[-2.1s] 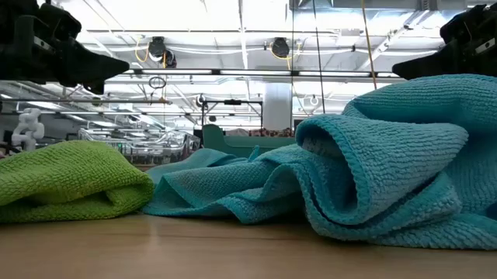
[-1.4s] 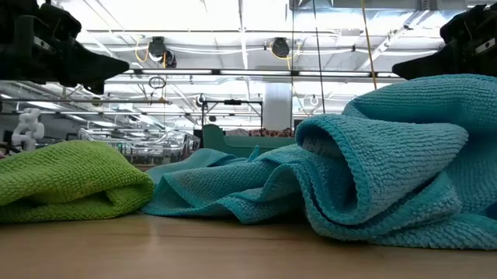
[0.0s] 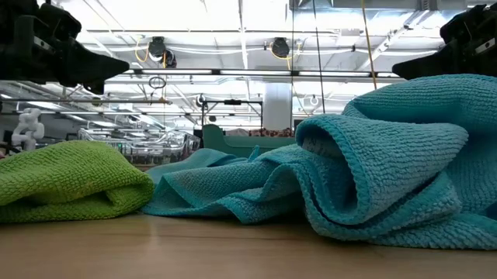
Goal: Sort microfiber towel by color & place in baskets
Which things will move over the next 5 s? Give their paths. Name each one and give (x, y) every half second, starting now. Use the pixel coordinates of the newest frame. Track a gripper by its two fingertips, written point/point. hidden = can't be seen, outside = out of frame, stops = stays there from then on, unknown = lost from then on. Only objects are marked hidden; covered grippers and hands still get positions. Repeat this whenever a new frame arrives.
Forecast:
robot's left gripper: (126, 70)/(126, 70) (126, 70)/(126, 70) (127, 66)/(127, 66) (128, 56)/(128, 56) outside outside (195, 19)/(195, 19) (219, 53)/(219, 53) (238, 72)/(238, 72) (225, 115)/(228, 112) (219, 147)/(228, 155)
robot's right gripper: (393, 70)/(393, 70) (393, 70)/(393, 70) (393, 70)/(393, 70) (393, 70)/(393, 70) (393, 70)/(393, 70) (393, 70)/(393, 70) (393, 70)/(393, 70) (410, 44)/(410, 44) (385, 35)/(385, 35) (370, 74)/(370, 74) (378, 86)/(378, 86)

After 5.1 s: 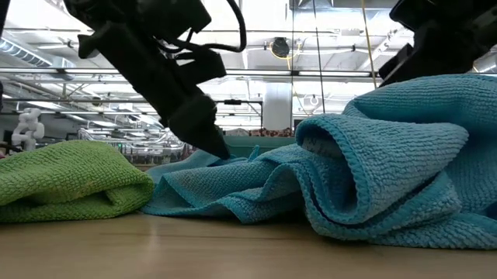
teal microfiber towel: (229, 170) (229, 174) (229, 172) (221, 153) (222, 115) (222, 78) (236, 69) (285, 42) (336, 9) (344, 4) (334, 8)
robot's left gripper: (218, 144)/(227, 155) (217, 177)/(225, 190) (224, 199)/(226, 202) (237, 125)/(237, 125) (238, 56)/(238, 56) outside outside (237, 6)/outside (246, 60)/(249, 73) outside outside
robot's right gripper: (381, 94)/(381, 94) (378, 98)/(378, 98) (369, 76)/(369, 76) (338, 69)/(338, 69) (274, 6)/(278, 16) (243, 47)/(260, 48) (246, 16)/(248, 17) outside outside outside outside

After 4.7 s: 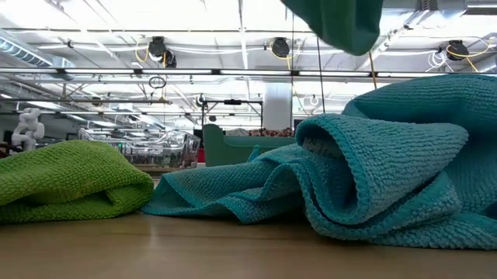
teal microfiber towel: (338, 6) (331, 9) (322, 19) (322, 3) (318, 2) (314, 0) hidden hidden hidden (386, 97) hidden
robot's right gripper: outside outside outside outside outside outside outside outside (381, 34)/(381, 34) (390, 92)/(391, 91) (381, 128)/(382, 128)

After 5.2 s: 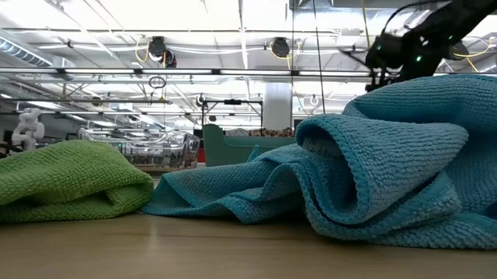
teal microfiber towel: (373, 174) (373, 174) (373, 174) (373, 174) (373, 174) (373, 174) (373, 174) (373, 175) (373, 175) (370, 154) (340, 45)
robot's left gripper: outside outside outside outside outside outside outside outside (337, 132)/(381, 122) (333, 210)/(351, 216) (352, 46)/(355, 39)
robot's right gripper: (383, 143)/(384, 142) (386, 156)/(393, 154) (384, 142)/(396, 139) (404, 132)/(405, 132) (382, 160)/(382, 160) (391, 135)/(391, 135) (396, 79)/(396, 79) (382, 52)/(382, 52) (401, 63)/(401, 63) (446, 6)/(446, 6) outside

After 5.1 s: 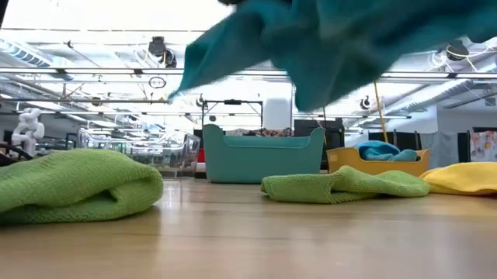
teal microfiber towel: (335, 31) (333, 22) (330, 20) (328, 17) (328, 17) (344, 45) (362, 75) (374, 104) (374, 133) (374, 151) (374, 144)
robot's left gripper: (352, 19)/(355, 12) (339, 2)/outside outside outside outside outside outside outside outside outside outside
robot's right gripper: outside outside/(456, 12) outside outside/(350, 32) outside/(343, 10) (358, 8)/(357, 12) (395, 57)/(396, 58) (383, 107)/(383, 106) (363, 144)/(363, 143) (366, 159)/(367, 156) (378, 132)/(380, 128)

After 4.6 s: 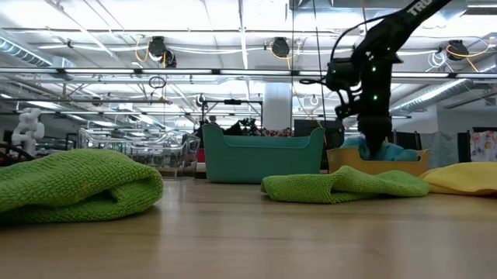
green microfiber towel: (343, 185) (343, 185) (343, 185) (343, 185) (343, 185) (343, 185) (343, 185) (338, 186) (324, 184) (320, 152) (299, 97)
robot's left gripper: outside outside outside (294, 0)/outside (297, 7)/outside (299, 15)/outside (301, 29)/outside (310, 50)/(333, 25) (309, 55)/(332, 30) (314, 37)/(333, 14) outside
robot's right gripper: (371, 155)/(371, 151) (377, 127)/(380, 123) (369, 131)/(370, 131) (368, 172)/(368, 172) (376, 133)/(378, 133) (364, 86)/(367, 94) (388, 138)/(386, 144) (364, 179)/(372, 172) (350, 208)/(353, 206) (345, 134)/(345, 134) (332, 61)/(331, 61)

